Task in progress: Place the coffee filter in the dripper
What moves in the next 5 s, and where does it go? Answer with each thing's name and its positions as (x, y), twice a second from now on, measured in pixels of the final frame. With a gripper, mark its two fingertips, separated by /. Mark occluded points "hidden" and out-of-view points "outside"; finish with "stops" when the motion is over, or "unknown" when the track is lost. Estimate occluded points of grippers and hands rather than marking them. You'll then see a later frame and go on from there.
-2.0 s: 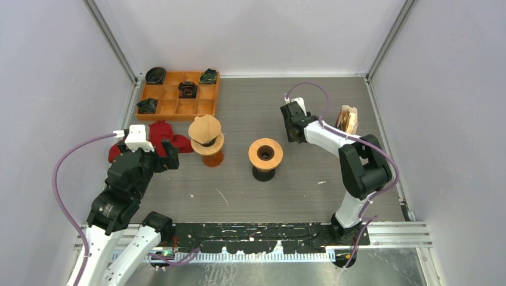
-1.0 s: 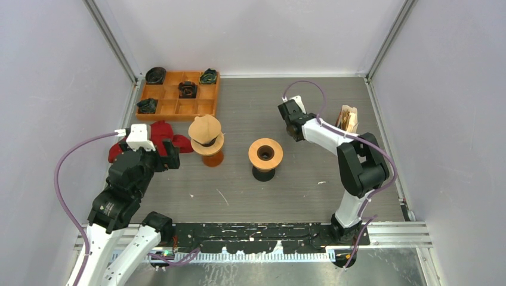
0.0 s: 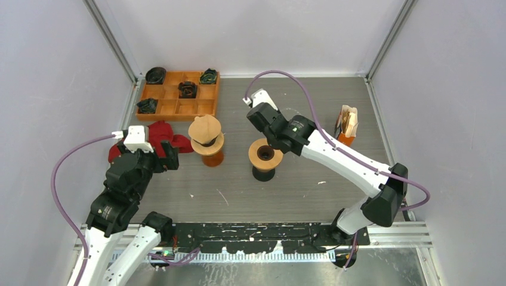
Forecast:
clear glass dripper: (290, 120) (275, 132) (271, 138) (266, 144) (265, 145) hidden hidden (264, 145) stops
robot's left gripper: (150, 147)/(177, 146) (149, 147)/(177, 146) (149, 147)/(176, 146) (149, 147)/(176, 146) (149, 147)/(177, 146) (158, 139)/(185, 140) (185, 132)/(207, 134) (211, 140)/(230, 141) (232, 143)/(249, 145) (243, 144)/(256, 145) (251, 144)/(255, 145)
robot's right gripper: (279, 127)/(280, 126) (266, 141)/(267, 140) (258, 150)/(259, 149) (258, 154)/(258, 153) (253, 158)/(259, 151) (247, 156)/(259, 144) (264, 136)/(280, 127) (274, 140)/(286, 135) (274, 142)/(283, 139) (274, 142)/(279, 140) (274, 142)/(276, 141)

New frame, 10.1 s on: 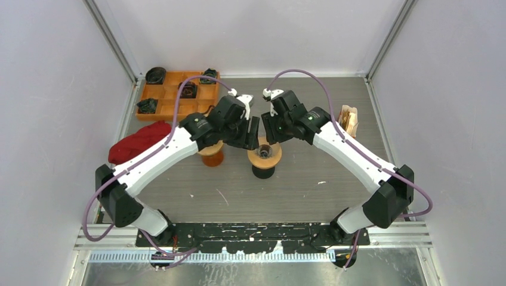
brown paper coffee filter: (347, 121) hidden hidden hidden hidden (347, 121) (347, 120) (332, 118) (305, 118) (283, 117) (270, 118)
robot's left gripper: (242, 142)/(258, 145) (219, 127)/(243, 133) (193, 122)/(219, 129) (183, 124)/(210, 132) (181, 123)/(207, 129) (182, 122)/(208, 129) (183, 123)/(209, 129) (192, 125)/(216, 131) (204, 130)/(226, 135) (218, 127)/(238, 130) (228, 123)/(244, 122)
robot's right gripper: (268, 139)/(278, 136) (296, 123)/(310, 120) (334, 118)/(350, 120) (350, 117)/(360, 121) (349, 119)/(353, 121) (351, 120)/(351, 120) (355, 115)/(355, 115) (340, 108)/(340, 108) (307, 109)/(307, 109) (288, 110)/(288, 110) (276, 110)/(276, 110)

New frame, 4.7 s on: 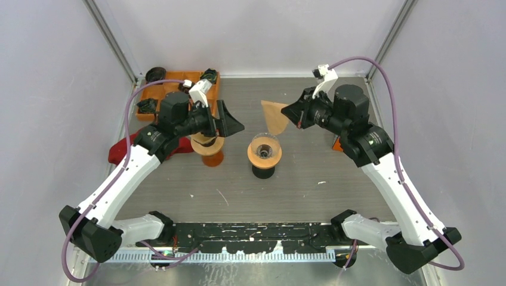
brown paper coffee filter: (275, 116) (266, 119) (257, 121) (251, 125) (248, 128) (247, 129) (241, 128) (238, 124) stops
robot's left gripper: (226, 126)/(243, 126) (231, 121)/(244, 120) (238, 124)/(247, 122) (241, 124)/(245, 123) (240, 126)/(242, 125) (237, 125)/(238, 125) (232, 125)/(232, 125) (230, 120)/(230, 119) stops
robot's right gripper: (283, 109)/(283, 109) (270, 114)/(270, 114) (265, 114)/(265, 114) (264, 117)/(264, 117) (262, 117)/(262, 117) (262, 118)/(263, 118) (264, 119)/(272, 119) (263, 123)/(272, 124) (260, 120)/(267, 121) (258, 118)/(264, 119) (256, 118)/(260, 119)

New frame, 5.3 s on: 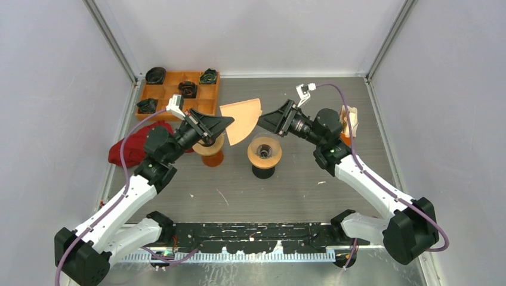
brown paper coffee filter: (240, 120) (241, 119) (245, 120) (250, 121) (263, 113) (262, 112) (264, 117) (264, 121) (263, 124) (259, 128) (257, 130)
robot's left gripper: (232, 118)/(232, 118) (234, 118)/(234, 118) (236, 120)/(236, 119) (232, 124)/(232, 120) (221, 130)/(230, 123) (235, 133)/(252, 134) (235, 128)/(256, 133) (245, 124)/(267, 133) (238, 122)/(261, 127) (232, 121)/(255, 126) (241, 123)/(256, 127)
robot's right gripper: (253, 120)/(256, 121) (248, 121)/(250, 121) (245, 122)/(246, 123) (249, 124)/(249, 124) (265, 115)/(265, 115) (263, 113)/(263, 113) (264, 115)/(264, 115) (265, 120)/(265, 120) (265, 121)/(265, 121) (263, 123)/(263, 123) (261, 126)/(261, 126)

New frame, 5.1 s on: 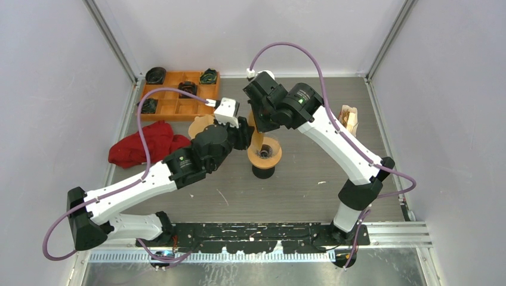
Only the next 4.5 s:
brown paper coffee filter: (257, 131) (256, 130) (258, 131) (261, 134) (267, 133) (267, 134) (267, 138) (266, 140) stops
robot's left gripper: (243, 124)/(253, 127) (247, 127)/(248, 127) (246, 127)/(246, 127) (248, 128)/(248, 128) (250, 130)/(251, 130) (252, 133)/(253, 133) (253, 139)/(254, 139) (253, 142)/(255, 142) (248, 141)/(260, 144) (245, 140)/(259, 144)
robot's right gripper: (262, 126)/(262, 126) (263, 125)/(263, 125) (268, 126)/(269, 126) (270, 130)/(271, 129) (281, 129)/(282, 129) (279, 134)/(281, 133) (279, 139)/(281, 138) (278, 143)/(281, 141) (276, 143)/(283, 140) (278, 146)/(286, 143)

